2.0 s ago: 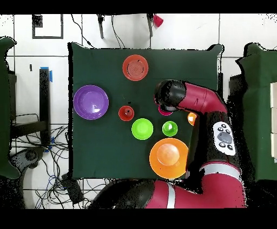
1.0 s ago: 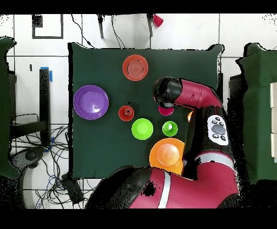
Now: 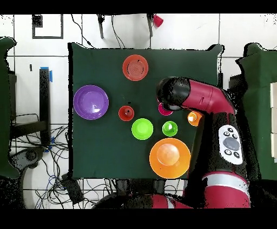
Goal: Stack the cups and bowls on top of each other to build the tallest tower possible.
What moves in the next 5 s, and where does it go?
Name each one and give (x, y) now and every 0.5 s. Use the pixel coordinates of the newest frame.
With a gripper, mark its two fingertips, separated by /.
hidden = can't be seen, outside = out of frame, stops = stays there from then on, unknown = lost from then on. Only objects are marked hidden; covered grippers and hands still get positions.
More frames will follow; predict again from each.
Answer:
gripper: (166, 97)/(175, 96) (175, 89)/(184, 88) (182, 90)/(192, 89) (186, 93)/(196, 93) (183, 95)/(193, 94) (176, 100)/(185, 99) (170, 103)/(178, 102) (166, 105)/(175, 104) (168, 103)/(176, 102) (164, 107)/(172, 107) (166, 107)/(170, 107)

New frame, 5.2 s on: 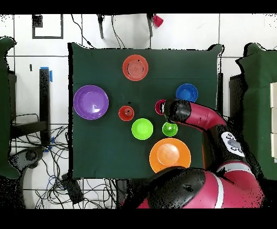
pink cup: (163, 107) (164, 105) (161, 103) (156, 98) (153, 86) (150, 72) (144, 61) (134, 61) (131, 65) (130, 68) (130, 69)
gripper: (168, 106)/(168, 106) (170, 104)/(170, 104) (168, 102)/(168, 102) (166, 97)/(166, 97) (164, 85)/(164, 85) (161, 68)/(161, 68) (155, 58)/(155, 58) (146, 57)/(146, 57) (140, 63)/(140, 63) (139, 68)/(139, 68) (139, 69)/(139, 69)

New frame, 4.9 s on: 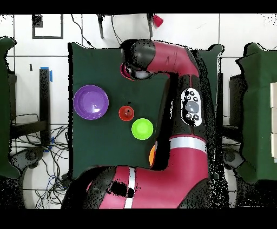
pink cup: (130, 70) (132, 65) (133, 61) (134, 57) (134, 58) (134, 59) (134, 60) (135, 62) stops
gripper: (139, 69)/(139, 69) (142, 64)/(142, 64) (143, 59)/(143, 59) (144, 56)/(144, 56) (144, 57)/(144, 57) (144, 58)/(144, 58) (144, 59)/(144, 59) (144, 61)/(144, 61) stops

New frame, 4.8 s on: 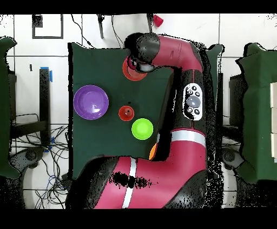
gripper: (145, 62)/(145, 62) (146, 62)/(146, 62) (146, 63)/(146, 63) (145, 63)/(145, 63) (144, 63)/(144, 63) (142, 63)/(145, 63) (139, 63)/(148, 62) (139, 63)/(148, 62) (139, 63)/(148, 62) (139, 60)/(148, 59) (142, 55)/(152, 54)

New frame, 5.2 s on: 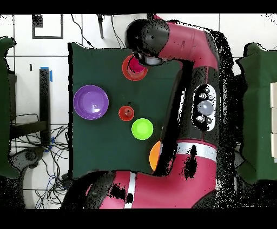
gripper: (146, 55)/(156, 54) (161, 53)/(171, 53) (184, 49)/(195, 50) (195, 58)/(205, 59) (196, 68)/(206, 69) (187, 78)/(197, 79) (185, 80)/(194, 81) (184, 79)/(193, 80) (183, 79)/(192, 80) (181, 81)/(190, 81) (177, 82)/(186, 82)

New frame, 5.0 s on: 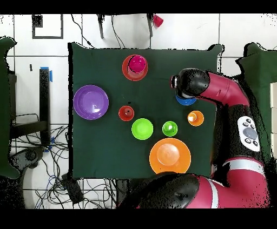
blue bowl: (187, 94) (187, 94) (187, 94) hidden hidden hidden hidden hidden hidden hidden (179, 89)
gripper: (177, 82)/(186, 82) (175, 83)/(184, 84) (173, 85)/(182, 86) (171, 88)/(179, 88) (168, 93)/(170, 93) (169, 92)/(169, 92) (169, 92)/(169, 92) (168, 87)/(176, 88) (169, 85)/(177, 86) (168, 85)/(176, 85) (171, 80)/(179, 81)

